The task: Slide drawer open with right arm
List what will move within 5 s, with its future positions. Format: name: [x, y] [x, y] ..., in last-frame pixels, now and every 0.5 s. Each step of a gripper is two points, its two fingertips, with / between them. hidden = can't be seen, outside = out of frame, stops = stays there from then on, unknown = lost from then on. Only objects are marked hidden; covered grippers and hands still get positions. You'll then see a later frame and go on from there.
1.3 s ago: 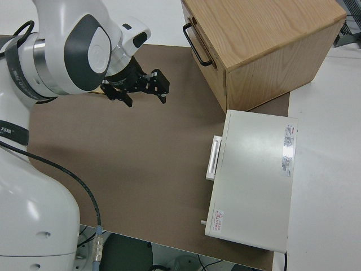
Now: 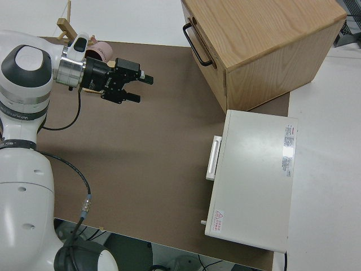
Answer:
wooden drawer with black handle: [240, 31] [240, 31] [240, 31] [240, 31] [240, 31] [240, 31] [240, 31] [240, 31] [239, 32] [231, 35] [223, 39]
robot's right gripper: [153, 82]/[141, 99] [150, 75]/[144, 93] [153, 70]/[152, 87] [164, 58]/[165, 76] [169, 51]/[170, 69] [185, 42]/[186, 60] [194, 38]/[195, 56] [203, 37]/[204, 51] [203, 42]/[203, 48] [196, 45]/[197, 51] [185, 51]/[186, 56]

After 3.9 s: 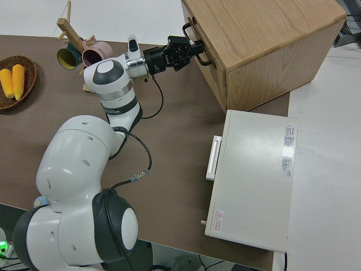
wooden drawer with black handle: [240, 31] [232, 35] [224, 38] [215, 43] [205, 47] [195, 52] [180, 59] [173, 62] [169, 64] stops
small green carton: hidden hidden [215, 55] [207, 58] [197, 63] [187, 67] [171, 75] [164, 79] [160, 81] stops
robot's right gripper: [204, 41]/[204, 47] [197, 44]/[197, 50] [187, 50]/[188, 55] [173, 56]/[174, 62] [162, 62]/[163, 67] [149, 68]/[150, 73] [136, 75]/[138, 80] [123, 81]/[125, 86] [122, 85]/[124, 90] [110, 82]/[115, 95] [109, 82]/[115, 97]

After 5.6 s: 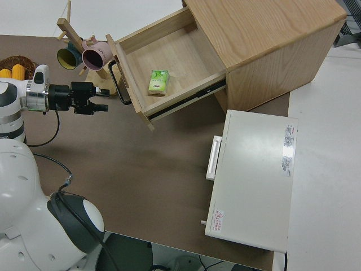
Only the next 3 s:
robot's right gripper: [110, 94]/[109, 108] [111, 96]/[98, 105] [116, 98]/[91, 102] [134, 105]/[104, 103] [159, 108]/[126, 104] [163, 109]/[130, 104] [168, 109]/[136, 103]

